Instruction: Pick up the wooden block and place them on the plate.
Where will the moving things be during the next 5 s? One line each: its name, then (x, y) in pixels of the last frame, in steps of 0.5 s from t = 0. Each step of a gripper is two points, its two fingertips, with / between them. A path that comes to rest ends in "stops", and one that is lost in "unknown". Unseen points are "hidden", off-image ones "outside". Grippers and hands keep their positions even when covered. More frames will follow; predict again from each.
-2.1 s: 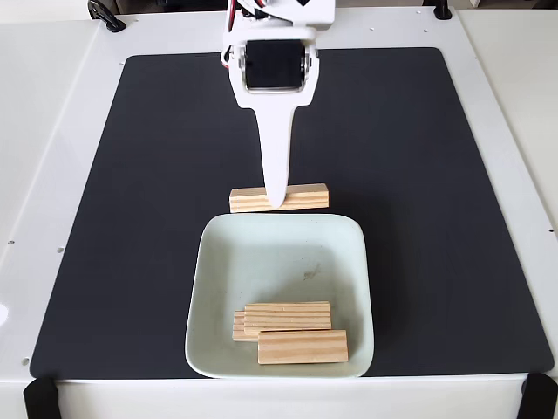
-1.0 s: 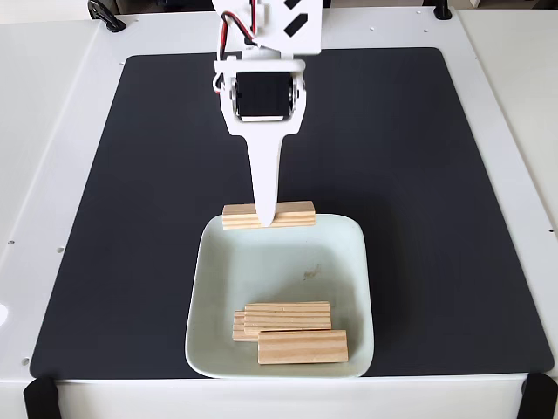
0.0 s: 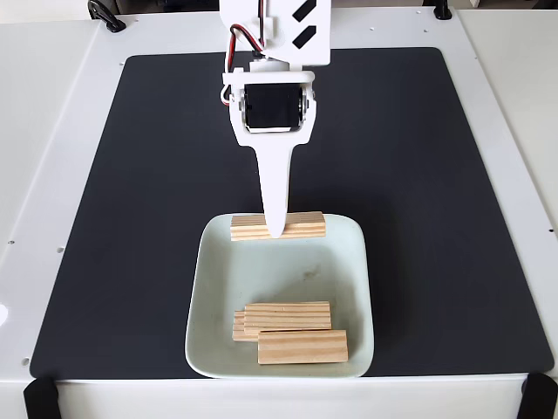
wooden block: (278, 226) (278, 295) stops
gripper: (277, 222)/(279, 231) (277, 218)/(283, 252) (277, 219)/(283, 250) (287, 174)/(287, 175) (297, 72)/(298, 69) outside (285, 36)/(286, 32) (285, 95)/(285, 94) (285, 96)/(285, 95) (288, 96)/(288, 95) (295, 95)/(296, 95)

